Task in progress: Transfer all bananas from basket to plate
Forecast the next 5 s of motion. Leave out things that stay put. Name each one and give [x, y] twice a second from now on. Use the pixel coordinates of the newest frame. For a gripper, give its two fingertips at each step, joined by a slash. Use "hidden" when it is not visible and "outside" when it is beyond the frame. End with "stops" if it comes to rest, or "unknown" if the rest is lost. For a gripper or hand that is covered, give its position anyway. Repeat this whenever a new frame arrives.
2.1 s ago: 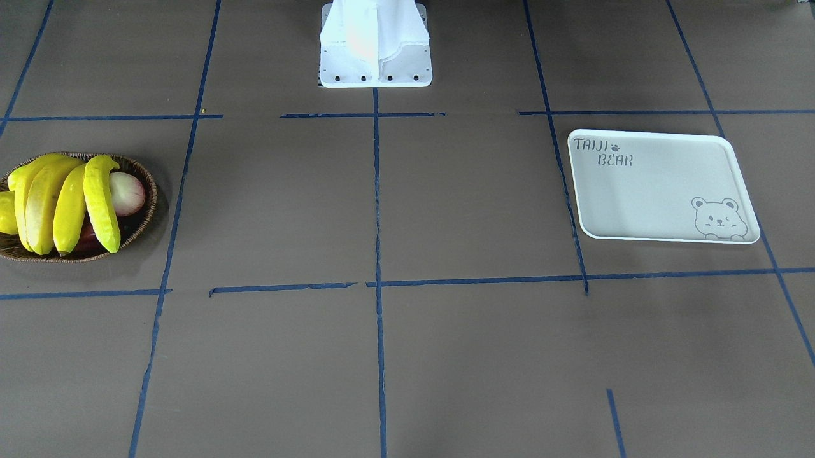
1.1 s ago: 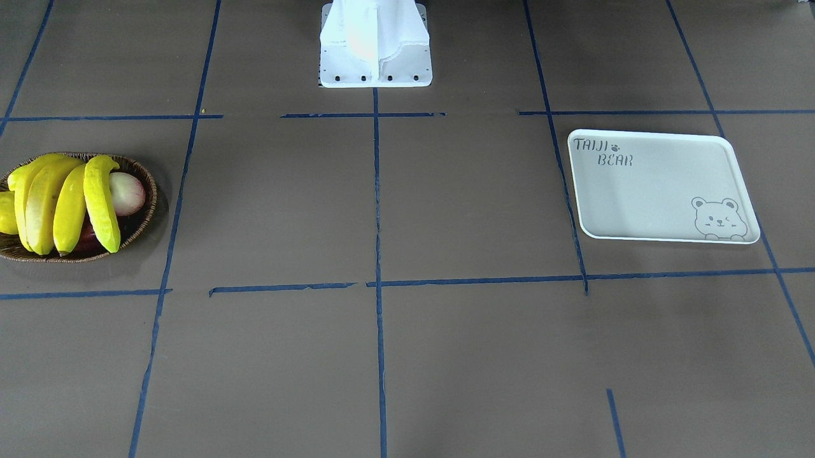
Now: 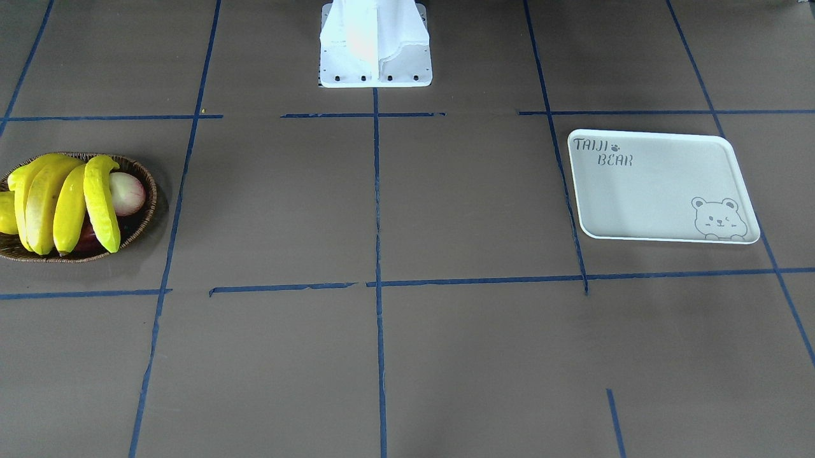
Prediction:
slender bright yellow banana: [101, 204] [101, 204] [101, 204] [101, 204] [101, 204] [101, 204] [101, 204] [101, 204] [105, 203] [124, 190] [203, 171]
robot's right gripper: outside outside [17, 160]/outside [105, 163]/[52, 172] [119, 164]/[69, 171] [119, 169]/[77, 174] [119, 171]/[80, 176] [116, 173]/[83, 177] [109, 173]/[91, 176] [130, 158]/[112, 162] [228, 141]/[212, 145]

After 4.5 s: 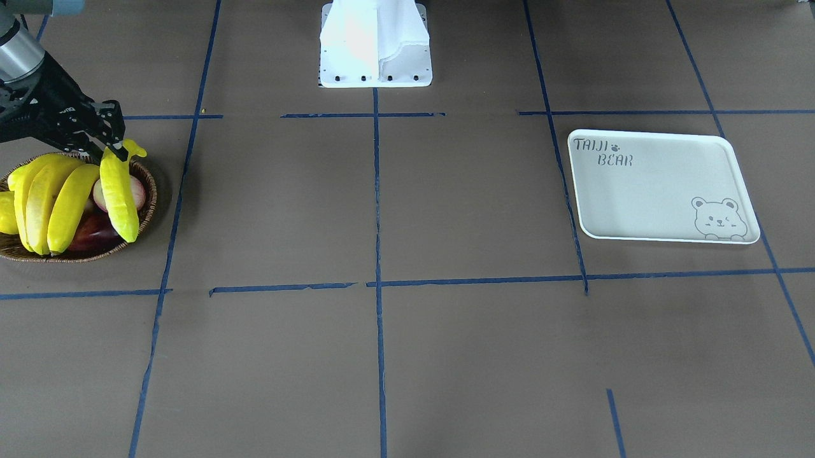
slender bright yellow banana: [118, 191] [197, 172] [276, 153] [343, 138] [363, 135] [383, 131] [400, 129] [403, 130] [406, 131] [493, 142] [611, 148]
robot's left gripper: outside outside outside/[798, 181] [730, 193]/[711, 190] [563, 192]/[547, 190] [444, 168]/[420, 166] [406, 155]/[380, 151] [395, 156]/[385, 155] [403, 163]/[392, 163] [494, 192]/[484, 194] [637, 187]/[626, 188]
robot's right gripper: [125, 159]/[107, 163] [220, 143]/[204, 147] [317, 114]/[303, 120] [366, 97]/[352, 105] [387, 92]/[374, 100] [400, 94]/[386, 102] [403, 94]/[389, 102] [404, 91]/[390, 99] [408, 82]/[379, 100] [363, 92]/[322, 111] [279, 115]/[227, 127]

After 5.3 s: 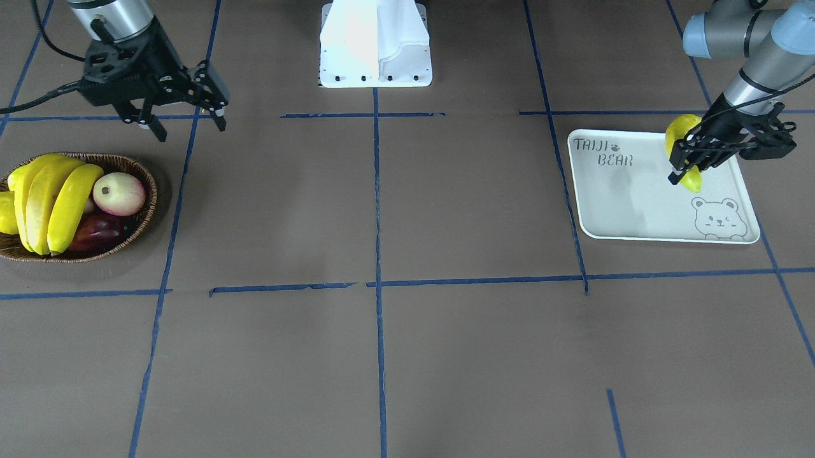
slender bright yellow banana: [683, 151] [694, 172] [704, 192] stops
robot's left gripper: [682, 182]/[669, 183] [710, 198]/[696, 200] [718, 201]/[690, 205] [708, 198]/[672, 202] [702, 199]/[666, 203] stops
robot's right gripper: [222, 129]/[168, 139] [154, 135]/[97, 145] [115, 135]/[58, 142] [53, 139]/outside [43, 155]/[5, 159] [47, 167]/[13, 171] [59, 172]/[25, 176] [63, 176]/[30, 180] [63, 179]/[31, 182] [62, 180]/[31, 183] [66, 184]/[42, 187]

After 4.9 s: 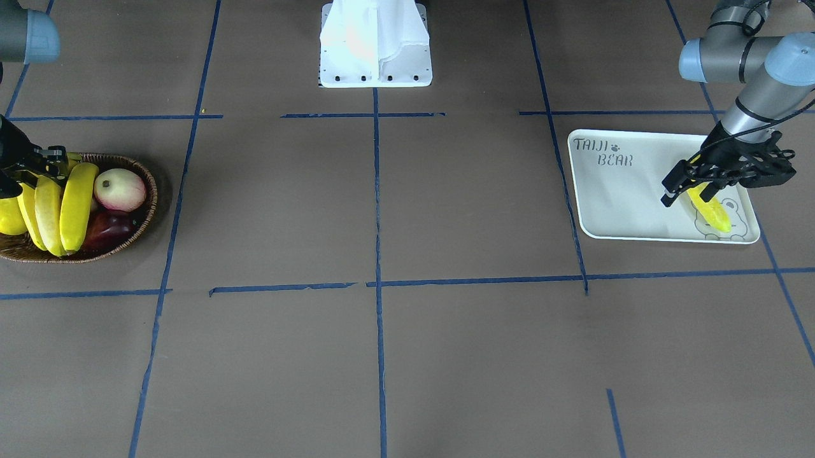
thick golden yellow banana: [50, 206] [24, 194] [49, 184] [170, 176] [259, 159] [347, 141] [376, 136] [378, 136] [378, 136] [429, 147] [511, 163]
robot's left gripper: [700, 201]/[664, 205] [698, 203]/[662, 207] [695, 206]/[659, 210] [662, 221]/[630, 225] [559, 217]/[535, 221] [447, 175]/[420, 178] [414, 159]/[384, 159] [391, 148]/[361, 145] [377, 150]/[365, 148] [395, 159]/[384, 159] [505, 182]/[495, 183]
robot's right gripper: [64, 183]/[41, 186] [36, 175]/[11, 177] [34, 156]/[8, 161] [195, 145]/[174, 151] [342, 119]/[324, 127] [381, 107]/[363, 117] [384, 105]/[366, 115] [384, 105]/[367, 115] [385, 105]/[367, 115] [393, 90]/[351, 114] [365, 95]/[321, 120]

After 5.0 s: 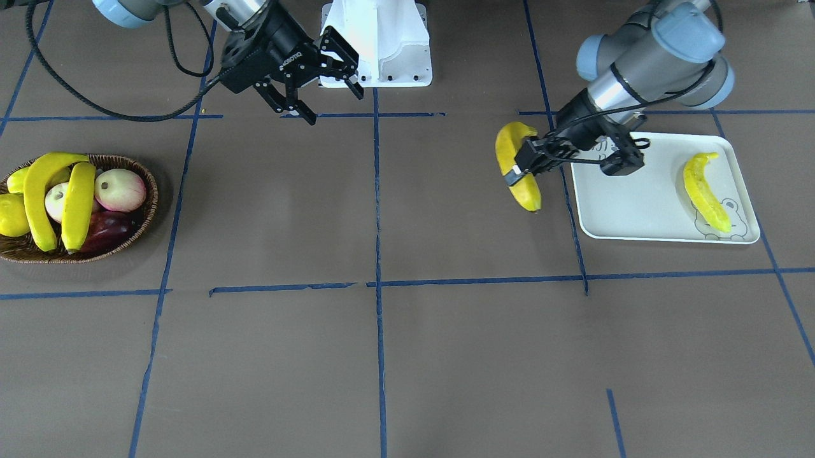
thick golden yellow banana: [516, 164] [577, 167] [637, 170] [668, 174] [668, 179] stops
curved yellow banana: [39, 196] [39, 196] [39, 196] [39, 196] [39, 196] [39, 196] [39, 196] [39, 196] [39, 196] [31, 189] [16, 179]
robot's left gripper: [513, 183]/[503, 183] [642, 176]/[631, 175] [673, 177]/[661, 177] [686, 178]/[660, 179] [689, 176]/[654, 177] stops
robot's right gripper: [362, 97]/[318, 121] [289, 123]/[244, 142] [213, 139]/[168, 154] [124, 157]/[75, 168] [58, 174]/[6, 183] [49, 172]/[2, 172] [39, 170]/outside [47, 175]/[9, 169] [58, 174]/[21, 168] [54, 176]/[37, 174] [42, 175]/[28, 174]

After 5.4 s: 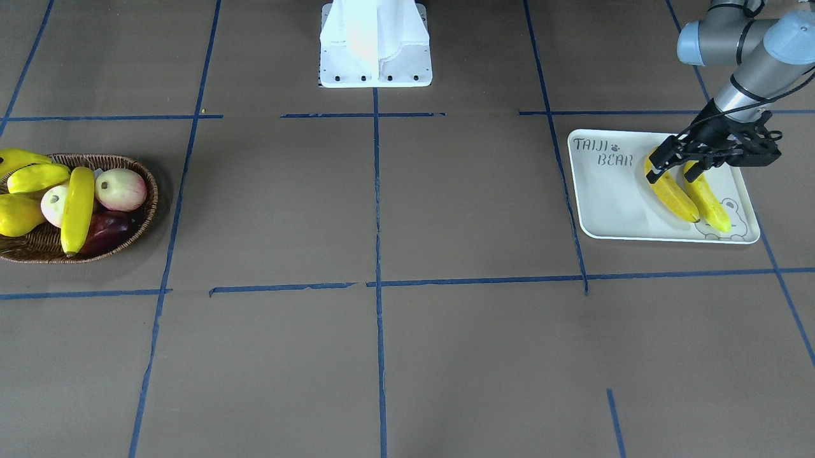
curved yellow banana: [4, 169] [3, 152] [44, 142] [171, 144] [298, 147] [362, 146] [371, 142] [377, 140] [381, 141] [399, 148] [417, 155]
robot's left gripper: [684, 181]/[649, 182] [681, 184]/[646, 184] [649, 191]/[619, 193] [584, 191]/[560, 196] [492, 178]/[471, 188] [443, 177]/[420, 188] [415, 159]/[389, 169] [385, 149]/[358, 157] [374, 153]/[359, 158] [376, 158]/[366, 161] [409, 173]/[400, 177]
robot's right gripper: outside outside [76, 150]/[63, 158] [234, 147]/[220, 155] [324, 132]/[309, 140] [371, 110]/[354, 118] [374, 109]/[358, 117] [376, 107]/[359, 115] [376, 105]/[360, 113] [382, 94]/[349, 112] [378, 77]/[334, 102]

